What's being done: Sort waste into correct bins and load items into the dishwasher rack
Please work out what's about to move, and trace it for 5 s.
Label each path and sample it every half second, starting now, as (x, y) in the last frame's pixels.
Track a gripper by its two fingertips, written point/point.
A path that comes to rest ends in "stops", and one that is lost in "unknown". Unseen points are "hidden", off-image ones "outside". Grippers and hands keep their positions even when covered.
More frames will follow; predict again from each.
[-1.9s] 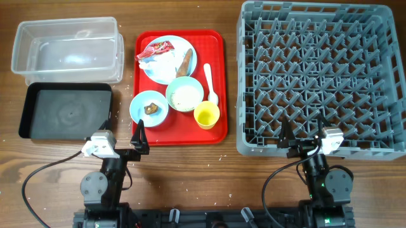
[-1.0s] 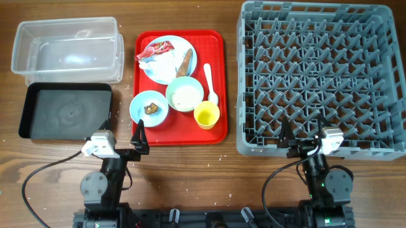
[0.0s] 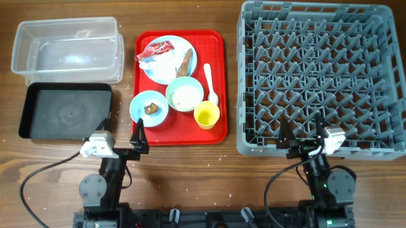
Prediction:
red wrapper: (155, 50) (155, 50) (155, 50) (155, 50) hidden hidden hidden (60, 43) (63, 70) stops
white crumpled napkin: (160, 65) (160, 65) (160, 65) (161, 63) (161, 58) (161, 53) (139, 35) (70, 33) (74, 53) stops
robot's left gripper: (108, 119)/(140, 119) (99, 106)/(133, 106) (104, 38)/(139, 37) (135, 30)/(166, 39) (154, 48)/(177, 59) (167, 58)/(167, 58) (139, 9)/(139, 9) (42, 36)/(42, 36) (49, 47)/(66, 20) (129, 31)/(162, 28) (160, 45)/(186, 53)
robot's right gripper: (283, 117)/(315, 113) (291, 89)/(331, 80) (285, 100)/(322, 92) (275, 102)/(308, 93) (269, 108)/(299, 103) (268, 109)/(298, 105) (268, 110)/(298, 105) (268, 108)/(298, 107) (268, 106)/(298, 106) stops

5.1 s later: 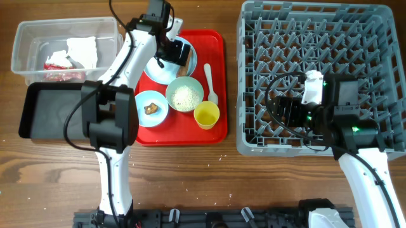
carrot: (185, 64) (182, 65) (150, 51) (99, 102) (78, 124) (78, 124) (78, 124) hidden hidden (78, 124) (78, 124)
yellow cup: (207, 115) (207, 115) (207, 115) (207, 115) (207, 115) (207, 115) (209, 113) (205, 73) (211, 76) (218, 75) (257, 75)
robot's left gripper: (162, 51)/(187, 58) (168, 61)/(188, 68) (154, 46)/(156, 46) (65, 112)/(65, 110) (73, 110)/(86, 87) (194, 100)/(215, 105) (200, 109)/(200, 109) (193, 76)/(193, 76) (206, 82)/(206, 82) (206, 83)/(206, 81) (179, 84)/(184, 82)
robot's right gripper: (268, 104)/(298, 106) (268, 104)/(298, 106) (268, 105)/(298, 106) (268, 107)/(297, 109) (268, 107)/(297, 110) (268, 107)/(297, 110) (268, 107)/(297, 110) (235, 88)/(249, 73) (218, 96)/(219, 73) (217, 89)/(217, 75) (252, 74)/(260, 75)

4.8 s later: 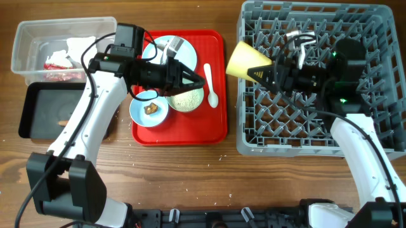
yellow cup: (248, 62) (270, 96) (272, 108) (274, 121) (275, 130) stops
light blue bowl: (149, 109) (149, 109) (149, 109) (149, 109) (149, 109) (147, 111) (136, 109) (105, 96) (86, 85) (115, 94) (146, 112)
brown food scrap: (151, 109) (151, 109) (151, 109) (151, 109) (151, 109) hidden hidden hidden (85, 109) hidden hidden
robot's left gripper: (203, 83)/(205, 81) (162, 77)/(168, 75) (161, 77)/(168, 75) (159, 77)/(169, 75) (162, 113)/(180, 113) (158, 120)/(166, 121) (161, 119)/(161, 119) (97, 82)/(97, 82) (69, 73)/(69, 73) (117, 78)/(117, 78) (157, 108)/(157, 108)
robot's right gripper: (248, 72)/(251, 64) (268, 100)/(287, 103) (271, 124)/(291, 128) (264, 112)/(296, 118) (264, 75)/(297, 78) (264, 75)/(297, 78) (264, 75)/(297, 78) (264, 75)/(297, 78) (264, 77)/(298, 79) stops

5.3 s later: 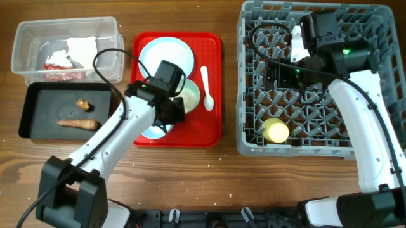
light blue bowl: (155, 120) (164, 125) (166, 125) (165, 124) (200, 97) (292, 17) hidden hidden hidden hidden (266, 44)
robot's left gripper: (172, 116)/(172, 116) (164, 104)/(185, 99) (112, 91)/(131, 78) (86, 94)/(103, 78) (85, 95)/(103, 78) (86, 94)/(103, 78) (85, 92)/(103, 76) (87, 93)/(105, 77) (117, 89)/(139, 81) (191, 93)/(210, 101) (203, 100)/(210, 102)
robot's right gripper: (264, 79)/(298, 81) (234, 76)/(263, 75) (176, 120)/(190, 118) (184, 121)/(184, 121) (221, 82)/(221, 82) (309, 13)/(309, 13) (301, 24)/(301, 24) (274, 25)/(293, 18) (220, 50)/(251, 40) (270, 42)/(296, 47) (269, 46)/(295, 51)

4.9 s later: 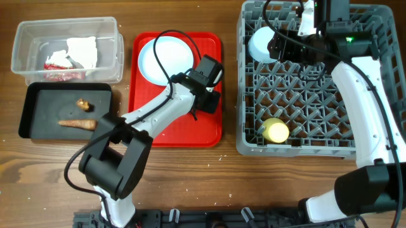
green bowl: hidden (180, 108) (114, 104) (87, 103) (72, 101) (67, 91) (60, 90) (92, 93) (132, 96) (173, 99) (173, 104)
white rice: hidden (180, 113) (112, 106) (81, 106) (65, 108) (67, 113) stops
robot's left gripper: (202, 99)/(213, 104) (196, 109)/(196, 109) (128, 90)/(128, 90) (91, 88)/(91, 88) (69, 88)/(69, 87) (54, 81)/(54, 81) (43, 81)/(43, 81) (44, 85)/(44, 85) (73, 77)/(73, 77) (185, 93)/(185, 93) (183, 102)/(194, 102)
robot's right gripper: (269, 46)/(295, 51) (269, 46)/(295, 51) (269, 46)/(295, 51) (269, 46)/(295, 51) (269, 50)/(295, 55) (269, 51)/(295, 56) (269, 51)/(295, 56) (269, 52)/(295, 58) (269, 52)/(295, 58) (269, 52)/(295, 58) (269, 55)/(295, 61)

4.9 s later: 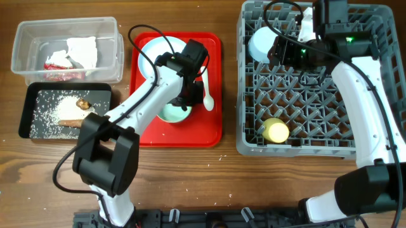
green bowl: (173, 104) (173, 104) (173, 104) (175, 103) (223, 87) (283, 66) (298, 55) hidden hidden hidden (291, 59)
robot's left gripper: (186, 102)/(193, 102) (117, 71)/(134, 61) (98, 72)/(116, 58) (94, 78)/(121, 57) stops
robot's right gripper: (269, 55)/(296, 61) (210, 65)/(235, 66) (183, 102)/(197, 100) (192, 100)/(192, 100) (285, 60)/(286, 60) (320, 58)/(320, 58) (303, 56)/(304, 55) (283, 69)/(298, 64) (308, 47)/(330, 58) (298, 67)/(304, 70) (327, 68)/(328, 68)

